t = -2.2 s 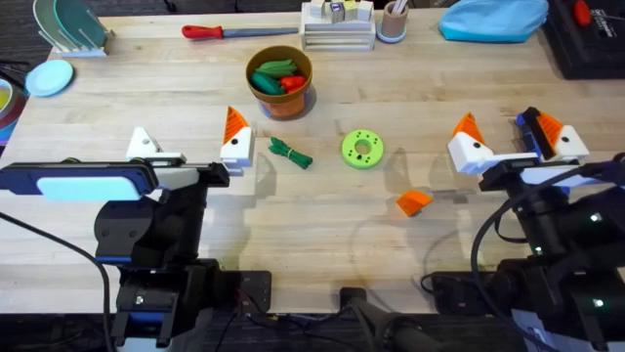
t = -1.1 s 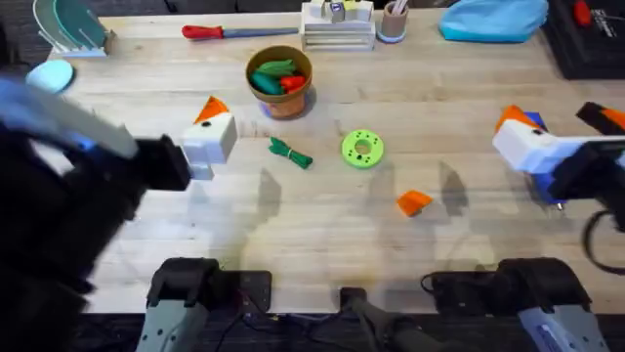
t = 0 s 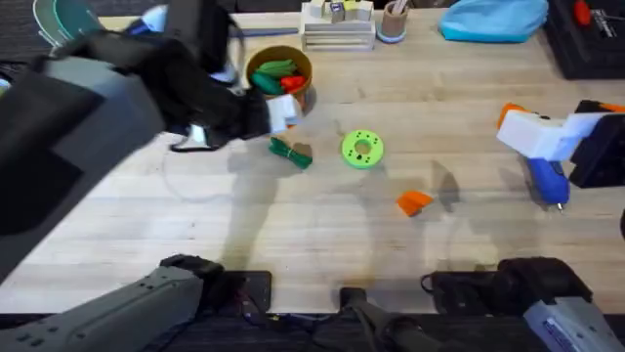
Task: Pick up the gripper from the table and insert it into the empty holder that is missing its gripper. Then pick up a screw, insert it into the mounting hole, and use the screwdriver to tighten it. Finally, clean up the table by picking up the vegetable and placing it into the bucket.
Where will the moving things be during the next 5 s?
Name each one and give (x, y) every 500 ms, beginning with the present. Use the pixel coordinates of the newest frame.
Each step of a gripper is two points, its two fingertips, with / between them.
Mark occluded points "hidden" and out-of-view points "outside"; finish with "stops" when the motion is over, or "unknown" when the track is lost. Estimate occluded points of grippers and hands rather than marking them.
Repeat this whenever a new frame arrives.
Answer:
left gripper: (242, 86)/(296, 120) (209, 81)/(289, 100) (169, 75)/(277, 78) (138, 70)/(268, 61) (144, 66)/(274, 67) (170, 68)/(295, 88) (200, 95)/(304, 111) (209, 116)/(297, 129) (214, 122)/(297, 136) (219, 122)/(302, 140) (231, 125)/(311, 153)
right gripper: (507, 105)/(581, 103) (507, 105)/(581, 103) (507, 105)/(581, 103) (507, 105)/(581, 103) (507, 105)/(581, 103) (507, 105)/(581, 103) (507, 105)/(581, 103) (507, 105)/(581, 103) (507, 105)/(581, 103) (507, 105)/(581, 103) (496, 115)/(566, 110)

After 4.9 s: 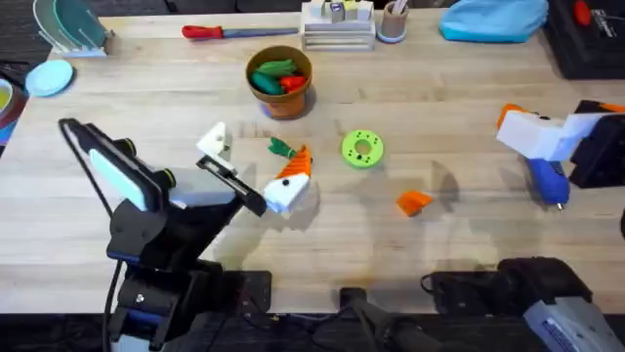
orange gripper finger: (414, 202) (414, 202) (414, 202) (414, 202) (413, 203) (407, 197) (395, 160) (356, 131) (317, 133) (291, 149) (285, 153)
left gripper: (223, 122)/(306, 145) (263, 135)/(332, 187) stops
right gripper: (507, 105)/(581, 103) (453, 156)/(508, 138) (411, 203)/(459, 168) (408, 211)/(445, 177) (402, 219)/(428, 188) (406, 202)/(415, 190) (393, 165)/(401, 157) (357, 129)/(363, 134) (323, 127)/(328, 138) (301, 140)/(305, 152) (295, 144)/(300, 155)

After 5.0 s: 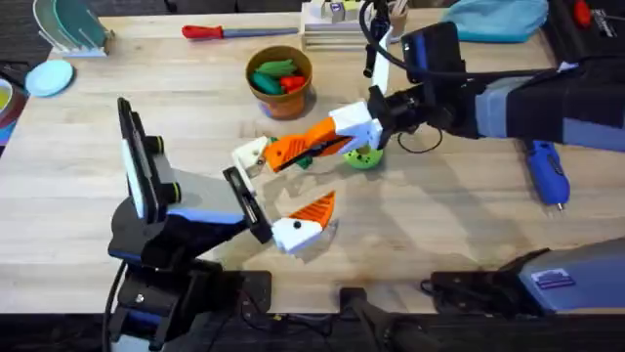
orange gripper finger: (285, 153) (281, 150) (273, 149) (266, 151) (269, 152) (275, 156) stops
left gripper: (267, 137)/(334, 191) (262, 136)/(332, 186) (258, 134)/(329, 181) (258, 134)/(329, 181) (268, 137)/(331, 186) (303, 148)/(334, 194) stops
right gripper: (295, 144)/(300, 155) (290, 142)/(296, 153) (280, 140)/(286, 152) (269, 140)/(276, 153) (271, 139)/(280, 154) (277, 125)/(294, 147) (297, 65)/(311, 91) (319, 78)/(333, 90) (341, 140)/(359, 127) (352, 162)/(366, 146) (355, 159)/(361, 154)

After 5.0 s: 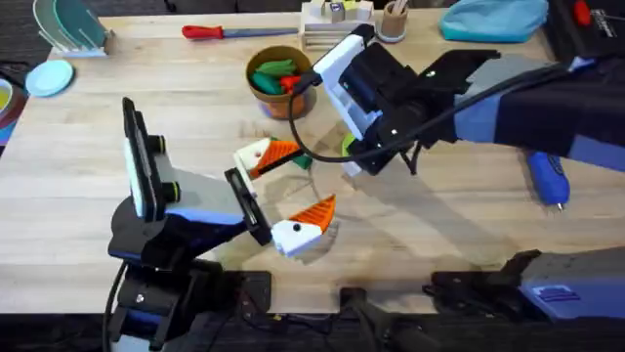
green ring with holes: (362, 149) (364, 144) (365, 139) stops
right gripper: (355, 159)/(361, 154) (358, 142)/(363, 137) (361, 124)/(365, 120) (334, 114)/(338, 110) (272, 123)/(276, 119) (256, 151)/(260, 147) (256, 156)/(260, 152) (256, 156)/(261, 153) (257, 156)/(261, 153) (257, 157)/(262, 152) (253, 159)/(268, 147)

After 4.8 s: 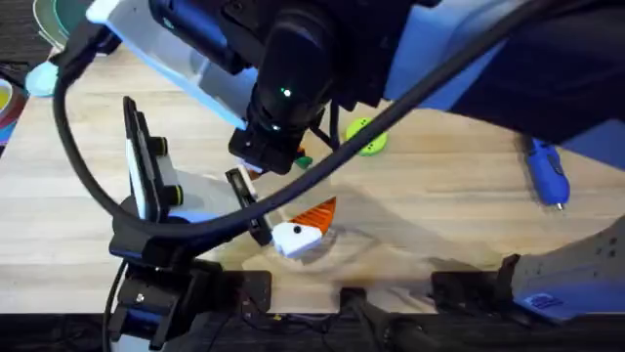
orange gripper finger: (275, 157) (277, 157) (277, 157) (277, 157) (277, 157) (281, 164) (289, 175) (293, 180) stops
small black screw: hidden hidden (260, 154) (260, 154) (260, 154) (263, 162) (269, 174) (271, 179) stops
left gripper: (306, 151)/(336, 197) (307, 152)/(337, 198) (307, 152)/(337, 198) (307, 152)/(337, 198) (307, 152)/(337, 198) (311, 157)/(331, 191) (318, 168)/(324, 180) (320, 173)/(321, 176) stops
right gripper: (257, 157)/(263, 152) (248, 162)/(275, 140) (337, 112)/(367, 85) (403, 121)/(428, 95) (427, 155)/(439, 125) (428, 168)/(431, 126) (425, 164)/(427, 119) (448, 152)/(456, 111) (489, 137)/(507, 105) (510, 132)/(538, 107) (501, 143)/(541, 124)

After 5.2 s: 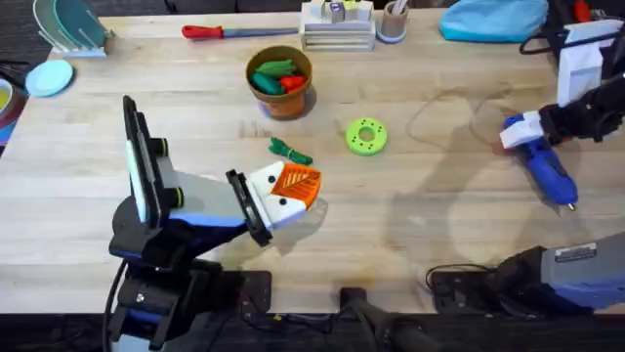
blue electric screwdriver: (542, 161) (543, 160) (542, 159) (561, 132) (576, 95) (523, 56) (397, 47) (324, 54) (280, 70) (274, 77) (272, 80)
right gripper: (497, 148)/(542, 130) (506, 145)/(542, 131) (517, 139)/(541, 132) (546, 109)/(570, 104) (569, 60)/(596, 62) (522, 9)/(551, 17) (396, 4)/(423, 5) (311, 18)/(339, 6) (259, 44)/(288, 20) (248, 63)/(277, 38) (246, 68)/(274, 44)

